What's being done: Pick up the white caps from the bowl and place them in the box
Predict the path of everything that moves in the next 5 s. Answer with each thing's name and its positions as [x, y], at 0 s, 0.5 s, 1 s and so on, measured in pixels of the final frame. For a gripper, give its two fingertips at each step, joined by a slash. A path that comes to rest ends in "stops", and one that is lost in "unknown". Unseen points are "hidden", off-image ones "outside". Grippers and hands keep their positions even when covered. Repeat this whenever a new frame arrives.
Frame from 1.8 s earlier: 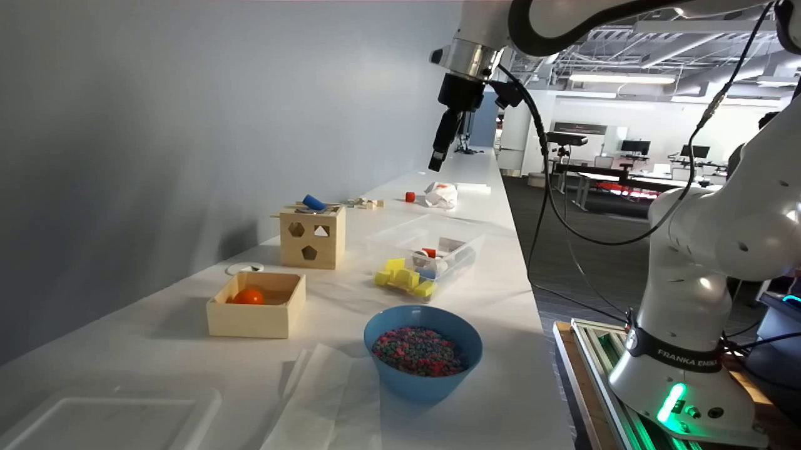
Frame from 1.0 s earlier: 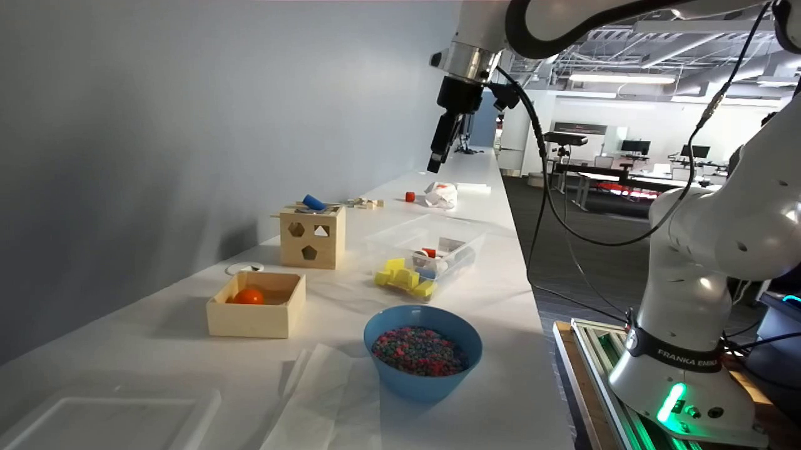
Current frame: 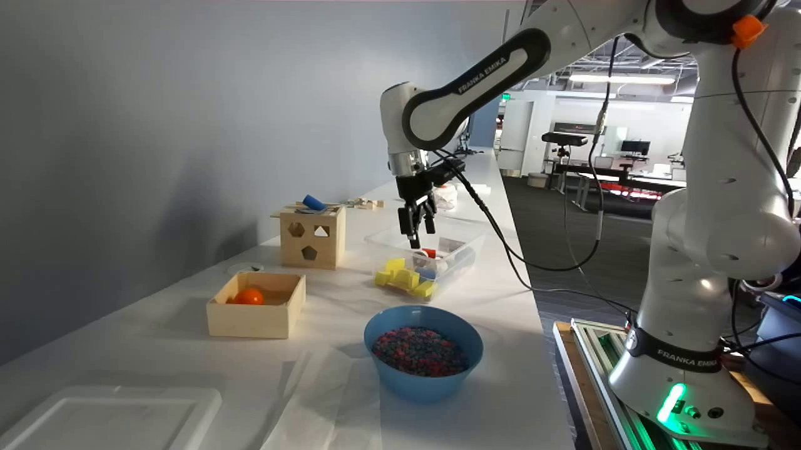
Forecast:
white cup-shaped cap: [439, 264] [439, 264] [439, 264] [442, 264] [443, 264] [443, 264] [443, 264] [443, 263] [442, 263] [441, 256] [425, 230]
gripper: [430, 232]/[416, 247] [441, 254]/[424, 269] [442, 261]/[430, 271] [437, 265]/[434, 267] [435, 255]/[423, 262] [440, 241]/[417, 251] [442, 239]/[422, 249] [444, 245]/[425, 256] [442, 252]/[426, 263] [440, 259]/[432, 264] [441, 233]/[434, 237]

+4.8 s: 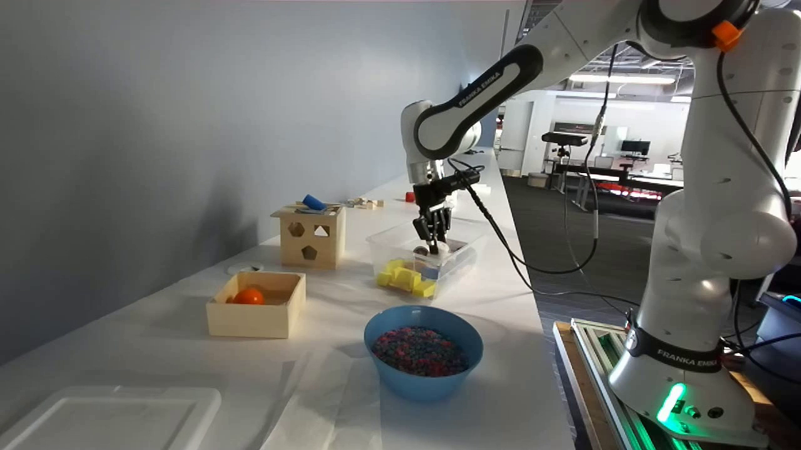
white cup-shaped cap: [439, 249] [404, 202] [371, 161] [350, 163] [328, 164] [314, 171] [310, 183] [303, 192] [302, 197] [308, 200] [308, 200]
gripper: [442, 249]/[435, 253] [426, 204]/[418, 205] [378, 156]/[367, 155] [379, 158]/[368, 157] [344, 152]/[332, 151] [319, 168]/[306, 169] [318, 175]/[306, 176] [311, 191]/[298, 192] [310, 193]/[297, 193] [317, 196]/[302, 196] [325, 187]/[293, 186]

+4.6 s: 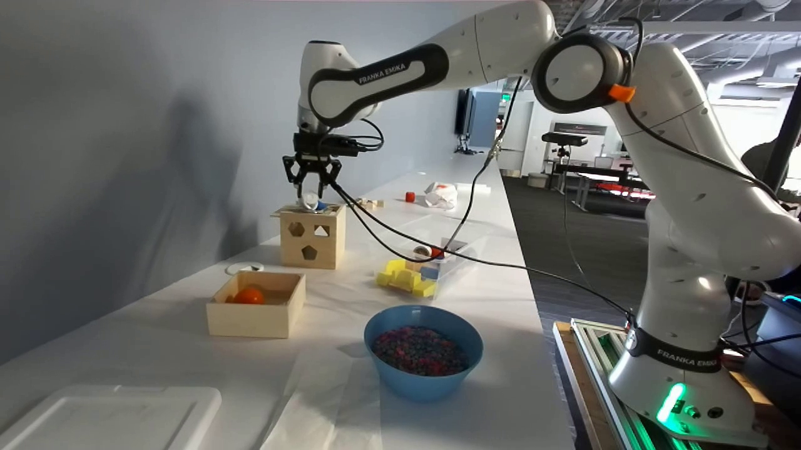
gripper: [319, 196]/[301, 195] [325, 181]/[291, 179] [361, 160]/[330, 165] [403, 186]/[379, 198] [422, 224]/[393, 232] [419, 233]/[389, 232] [425, 217]/[398, 218] [429, 215]/[405, 218] [424, 222]/[404, 226] [426, 243]/[409, 249] [422, 248]/[415, 251]

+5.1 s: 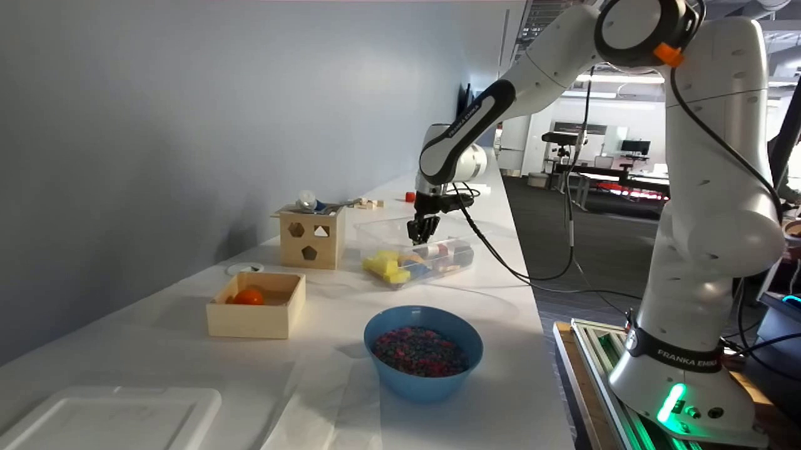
gripper: [422, 248]/[416, 251] [416, 241]/[404, 246] [422, 226]/[400, 235] [424, 228]/[402, 237] [420, 227]/[400, 237] [425, 234]/[407, 245] [434, 242]/[420, 252] [428, 238]/[413, 248] [431, 240]/[414, 249] [432, 241]/[415, 248] [426, 246]/[419, 249]

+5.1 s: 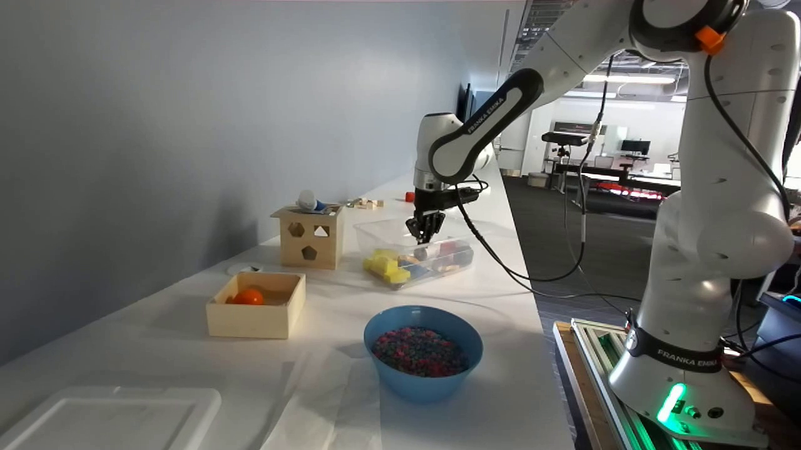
white cap with dark top: [422, 254] [421, 254] [421, 254] [421, 254] [421, 254] [422, 254] [423, 254] [415, 246] [402, 226] [382, 188] [347, 176]
gripper: [425, 247]/[421, 248] [420, 237]/[417, 238] [417, 219]/[414, 219] [427, 233]/[417, 239] [434, 239]/[417, 250] [447, 240]/[428, 252] [437, 249]/[423, 258] [425, 250]/[416, 256] [415, 230]/[406, 232] [397, 192]/[390, 191] [354, 179]/[345, 179]

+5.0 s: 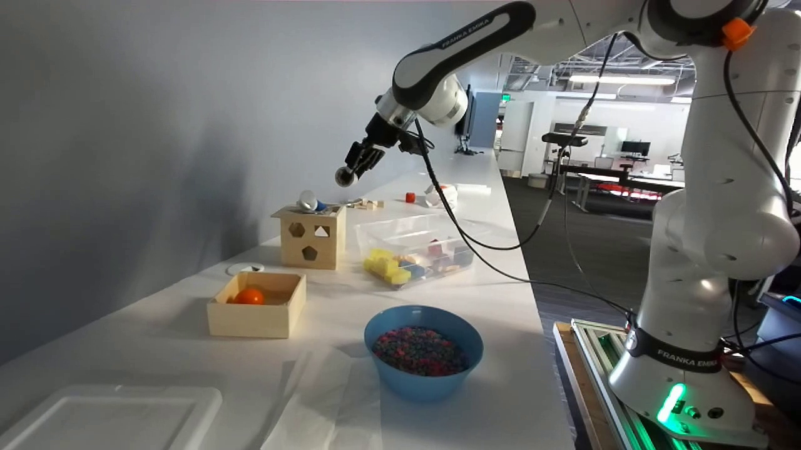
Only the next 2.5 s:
white cap with dark top: [347, 176] [339, 188] [329, 199] [328, 204] stops
gripper: [354, 179]/[345, 179] [351, 187]/[342, 188] [335, 201]/[324, 202] [340, 204]/[325, 205] [350, 186]/[328, 187] [368, 170]/[357, 171]

